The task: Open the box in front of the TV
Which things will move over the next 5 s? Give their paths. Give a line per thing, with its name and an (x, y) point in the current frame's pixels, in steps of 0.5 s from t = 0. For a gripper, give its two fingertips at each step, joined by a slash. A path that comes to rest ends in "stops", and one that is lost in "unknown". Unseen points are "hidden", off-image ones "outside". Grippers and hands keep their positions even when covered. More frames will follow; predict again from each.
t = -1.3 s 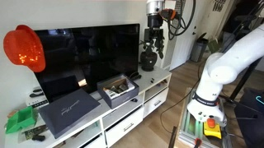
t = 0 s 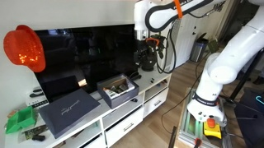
gripper: (146, 62)/(138, 67) (142, 73)/(135, 79) (135, 79)/(127, 84) (132, 80)/(125, 84) (133, 83)/(126, 88) (122, 84)/(117, 87) (110, 77)/(110, 77) (111, 79)/(111, 79) stops

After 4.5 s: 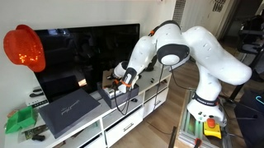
gripper: (110, 79)/(110, 79) (111, 80)/(111, 80) (112, 81)/(112, 81) (113, 82)/(113, 82) (114, 82)/(114, 82) (116, 82)/(115, 82) (120, 83)/(119, 83) (126, 83)/(120, 86) (127, 83)/(119, 87) (128, 80)/(120, 84) (128, 73)/(119, 77)

